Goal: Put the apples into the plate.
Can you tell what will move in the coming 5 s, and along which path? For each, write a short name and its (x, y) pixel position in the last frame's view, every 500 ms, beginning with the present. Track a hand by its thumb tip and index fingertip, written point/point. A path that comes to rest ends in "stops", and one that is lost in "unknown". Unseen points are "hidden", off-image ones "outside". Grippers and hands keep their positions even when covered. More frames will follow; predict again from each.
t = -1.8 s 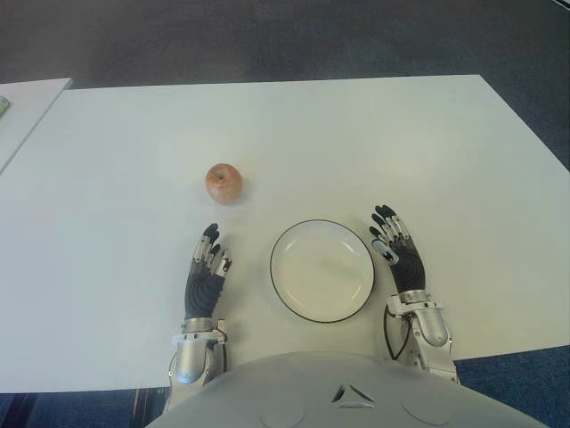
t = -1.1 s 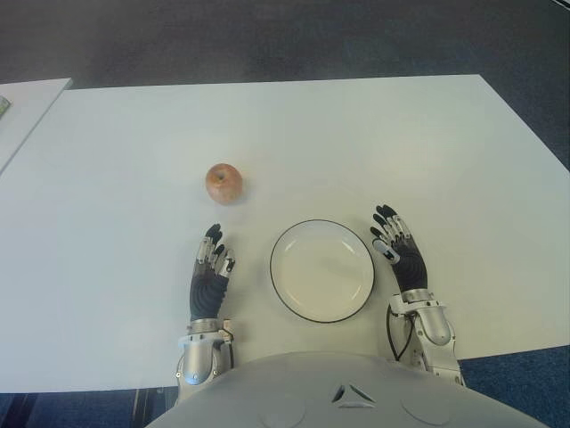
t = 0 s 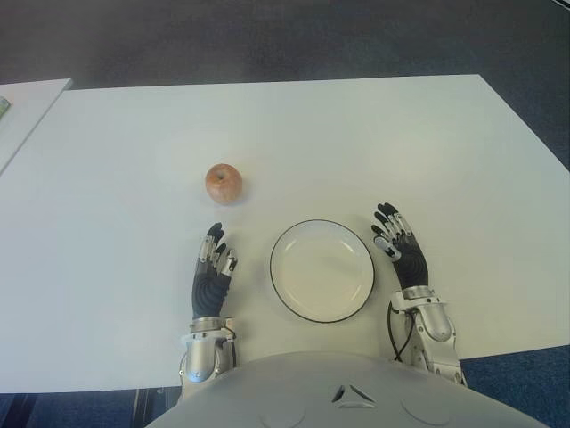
left robot hand: (232, 250)/(220, 224) (222, 240)/(204, 209) (225, 231)/(206, 186) (228, 222)/(209, 163) (228, 210)/(211, 148) (226, 208)/(213, 156) (232, 209)/(219, 163) (238, 206)/(224, 162) (241, 203)/(226, 160) (244, 201)/(227, 159) (246, 199)/(229, 157)
right robot hand: (375, 237)/(385, 203) (373, 236)/(384, 202) (373, 233)/(384, 198) (373, 229)/(384, 195) (372, 226)/(383, 193) (373, 226)/(385, 193) (377, 228)/(388, 193) (382, 230)/(393, 196) (385, 232)/(397, 198) stops

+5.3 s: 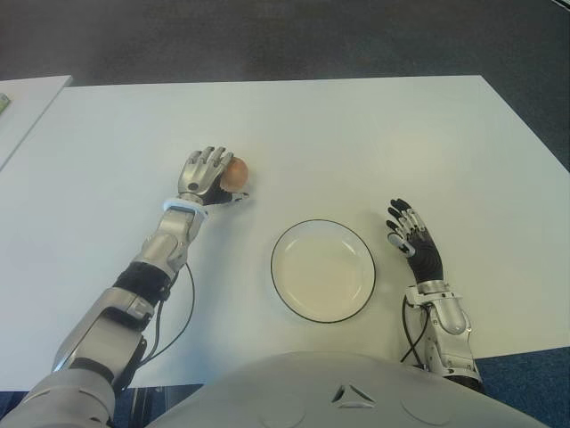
left robot hand: (248, 195)/(232, 153) (254, 191)/(239, 150) (256, 187)/(240, 146) (263, 186)/(248, 144) (262, 184)/(243, 153) (259, 182)/(239, 153) (261, 180)/(239, 153) (260, 178)/(237, 152) (261, 178)/(238, 153) (264, 181)/(242, 155) (267, 183)/(246, 157)
right robot hand: (388, 235)/(398, 200) (395, 236)/(403, 202) (399, 237)/(408, 202) (402, 240)/(412, 202) (406, 240)/(415, 202) (419, 242)/(424, 206) (426, 242)/(430, 208) (430, 244)/(436, 210) (433, 244)/(440, 209) stops

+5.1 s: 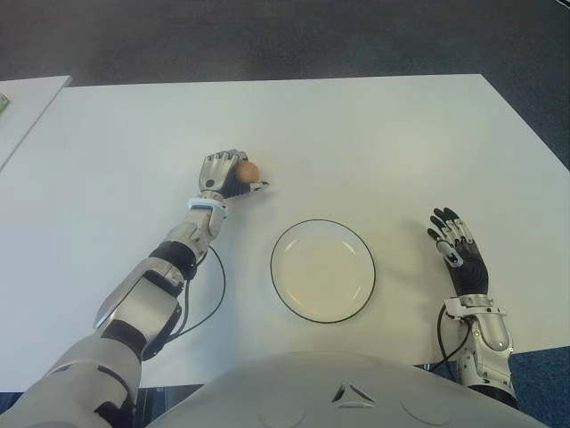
red apple: (241, 174) (242, 160) (246, 162) (246, 160) (276, 169) (307, 178) (335, 197) (347, 218) (341, 235) (330, 247) (324, 252)
left robot hand: (268, 184)/(247, 157) (270, 174)/(249, 143) (273, 176)/(253, 144) (273, 174)/(255, 141) (303, 188)/(287, 149) (334, 202)/(320, 156) (359, 228)/(352, 174) (367, 254)/(368, 197) (360, 270)/(364, 217) (346, 284)/(354, 231) (341, 287)/(347, 235)
right robot hand: (437, 243)/(444, 209) (436, 242)/(444, 208) (436, 240)/(444, 207) (436, 238)/(442, 206) (436, 236)/(440, 204) (436, 234)/(439, 203) (434, 233)/(438, 201) (431, 232)/(437, 200) stops

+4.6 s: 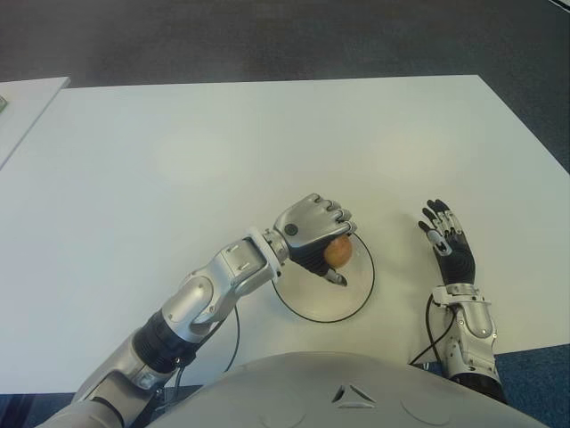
red apple: (329, 247) (322, 253) (317, 257) (323, 252) (326, 250) (327, 250) (327, 252) (326, 256) (326, 259) (315, 265) (313, 268)
white plate with dark rim: (322, 271) (322, 271) (322, 271) (331, 265) (337, 261) stops
left robot hand: (346, 284)/(354, 231) (339, 288)/(346, 236) (334, 292)/(339, 242) (342, 284)/(344, 237) (347, 280)/(348, 235) (347, 281)/(350, 234) (349, 282)/(354, 231) (350, 284)/(361, 227) (352, 287)/(368, 224) (354, 269)/(364, 202) (343, 240)/(331, 176)
right robot hand: (427, 232)/(436, 200) (427, 232)/(436, 200) (427, 232)/(436, 200) (429, 232)/(435, 200) (428, 232)/(435, 200) (427, 232)/(435, 200) (425, 231)/(435, 199) (423, 230)/(433, 197) (421, 229)/(432, 195) (418, 225)/(432, 191) (414, 222)/(430, 189)

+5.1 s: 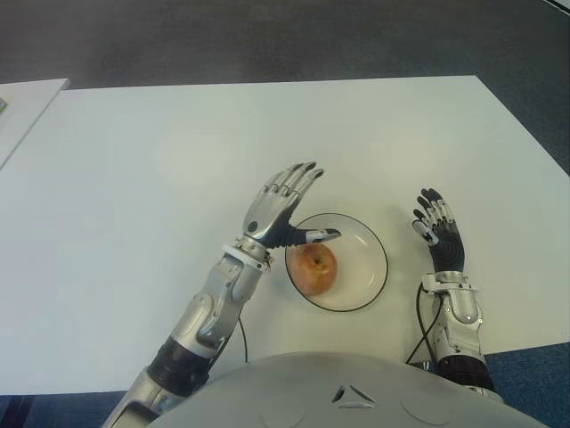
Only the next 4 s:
left robot hand: (340, 234)/(323, 171) (285, 230)/(268, 195) (251, 228)/(231, 208) (248, 229)/(220, 208) (253, 218)/(227, 195) (249, 217)/(230, 191) (238, 218)/(224, 187) (234, 221)/(221, 186) (235, 223)/(221, 185)
right robot hand: (413, 222)/(429, 189) (413, 219)/(426, 187) (412, 217)/(424, 185) (410, 216)/(423, 184) (406, 222)/(418, 187) (399, 238)/(404, 200) (394, 253)/(396, 213) (392, 262)/(395, 220) (390, 262)/(394, 221)

